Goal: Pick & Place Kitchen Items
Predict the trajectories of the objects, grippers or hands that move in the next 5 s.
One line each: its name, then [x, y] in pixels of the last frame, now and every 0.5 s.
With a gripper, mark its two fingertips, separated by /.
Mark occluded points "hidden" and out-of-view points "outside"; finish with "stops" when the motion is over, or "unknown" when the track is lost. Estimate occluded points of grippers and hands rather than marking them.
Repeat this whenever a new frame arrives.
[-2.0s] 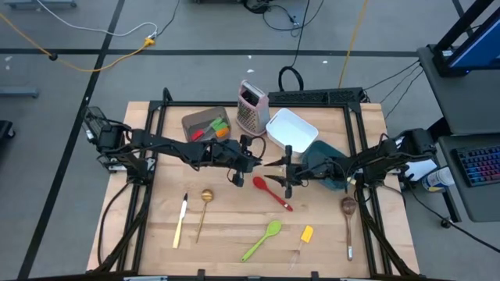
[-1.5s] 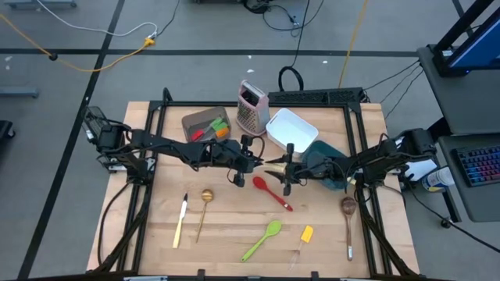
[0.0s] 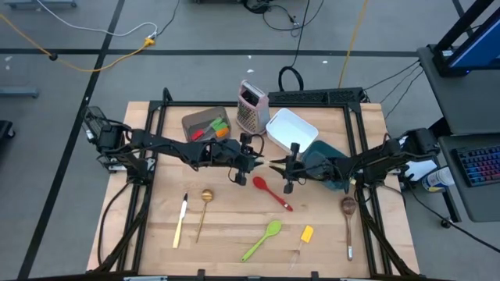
cream-handled knife: [265, 162] [287, 165] [309, 167] [326, 166] [329, 161] [326, 161] [324, 163] [323, 166] stops
robot's left gripper: [264, 156]/[263, 163] [262, 152]/[261, 158] [262, 152]/[262, 158] [262, 152]/[262, 158] [262, 152]/[262, 159] [263, 152]/[262, 159] [263, 152]/[263, 158] [263, 152]/[263, 159] [263, 152]/[263, 159] [264, 161]/[264, 168] [251, 182]/[251, 188]
robot's right gripper: [270, 165]/[270, 162] [295, 162]/[296, 159] [318, 161]/[319, 158] [327, 167]/[328, 164] [338, 161]/[339, 158] [330, 161]/[332, 159] [326, 163]/[328, 159] [325, 172]/[328, 164] [326, 177]/[328, 169] [309, 167]/[312, 157] [302, 159]/[306, 149]

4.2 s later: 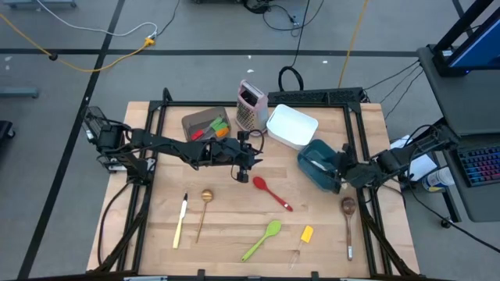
cream-handled knife: [180, 221] [180, 221] [180, 221] [180, 221] [180, 221] [181, 220] [182, 218] [192, 203] [210, 179] [225, 168] [235, 163]
robot's left gripper: [263, 153]/[263, 159] [260, 169]/[260, 175] [240, 187]/[241, 193] [195, 197]/[200, 201] [173, 218]/[178, 222] [176, 226]/[181, 229] [178, 220]/[180, 221] [176, 201]/[176, 202] [206, 175]/[207, 176] [233, 169]/[233, 171] [237, 160]/[237, 162]
robot's right gripper: [319, 169]/[322, 160] [305, 168]/[307, 157] [302, 157]/[305, 148] [297, 152]/[300, 143] [296, 152]/[299, 142] [296, 150]/[299, 140] [296, 150]/[299, 140] [295, 155]/[297, 145] [296, 154]/[298, 144] [291, 162]/[291, 152] [281, 171]/[281, 161]

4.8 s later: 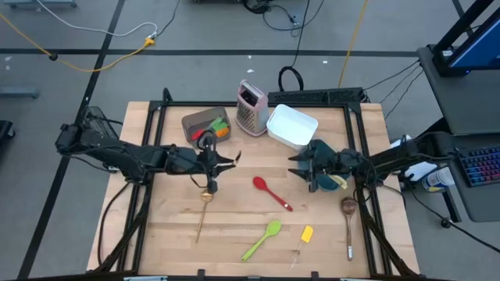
cream-handled knife: [234, 163] [236, 162] [237, 160] [238, 160] [239, 158] [240, 158] [244, 160] [244, 158] [248, 151] [273, 144] [307, 151]
robot's left gripper: [236, 163]/[236, 165] [238, 162]/[238, 164] [240, 160]/[240, 162] [240, 159]/[240, 161] [241, 157]/[241, 160] [242, 159]/[242, 161] [247, 160]/[247, 163] [246, 158]/[246, 160] [240, 159]/[240, 161] stops
robot's right gripper: [288, 168]/[288, 159] [270, 171]/[270, 161] [255, 170]/[255, 159] [244, 161]/[245, 151] [243, 161]/[244, 151] [242, 161]/[243, 151] [238, 161]/[239, 153] [239, 159]/[239, 155] [247, 153]/[247, 150] [276, 147]/[278, 143] [304, 155]/[306, 152]

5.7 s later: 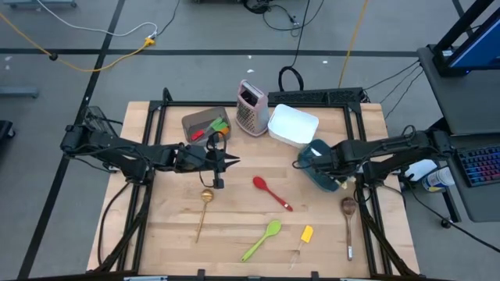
cream-handled knife: [323, 161] [322, 173] [324, 177] stops
robot's right gripper: [344, 174]/[346, 172] [342, 176]/[345, 174] [335, 171]/[338, 168] [334, 171]/[339, 167] [328, 169]/[333, 165] [319, 170]/[323, 166] [301, 174]/[304, 170] [280, 175]/[281, 170] [271, 180]/[271, 174] [271, 185]/[272, 179] [270, 190]/[272, 181]

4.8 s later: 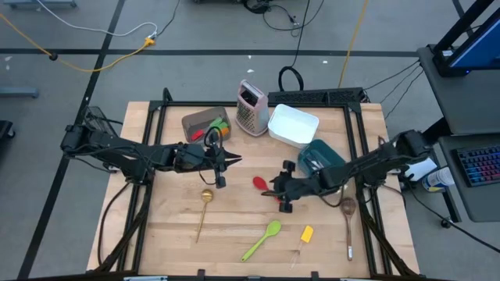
red spoon: [271, 193] [271, 193] [271, 190] [275, 166] [289, 136] [302, 118] [299, 121] [295, 125] stops
robot's left gripper: [242, 157]/[242, 159] [242, 157]/[242, 159] [242, 157]/[242, 159] [242, 157]/[242, 159] [242, 157]/[242, 159] [242, 156]/[242, 158] [242, 157]/[242, 159] [241, 157]/[241, 159] [241, 157]/[241, 159] [237, 162]/[238, 164] [222, 181]/[223, 183]
robot's right gripper: [269, 190]/[270, 182] [268, 194]/[271, 186] [268, 190]/[269, 185] [268, 177]/[268, 176] [287, 128]/[288, 126] [302, 115]/[303, 113] [300, 119]/[301, 117] [292, 120]/[293, 117] [287, 123]/[289, 119] [278, 134]/[280, 129] [273, 148]/[274, 143]

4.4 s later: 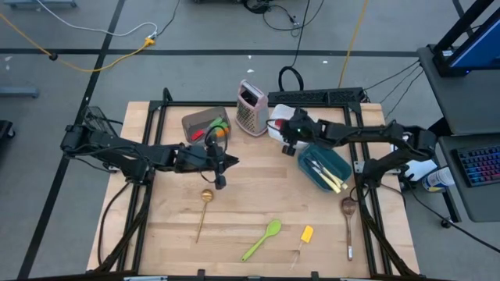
robot's left gripper: [240, 159]/[240, 161] [224, 178]/[224, 179] [210, 194]/[211, 195] [204, 207]/[205, 208] [203, 210]/[204, 211] [203, 206]/[206, 210] [205, 206]/[210, 212] [213, 205]/[218, 211] [209, 205]/[215, 211] [206, 206]/[212, 212] [206, 207]/[211, 213]
robot's right gripper: [280, 131]/[281, 126] [274, 145]/[275, 140] [266, 150]/[267, 144] [261, 160]/[261, 151] stops

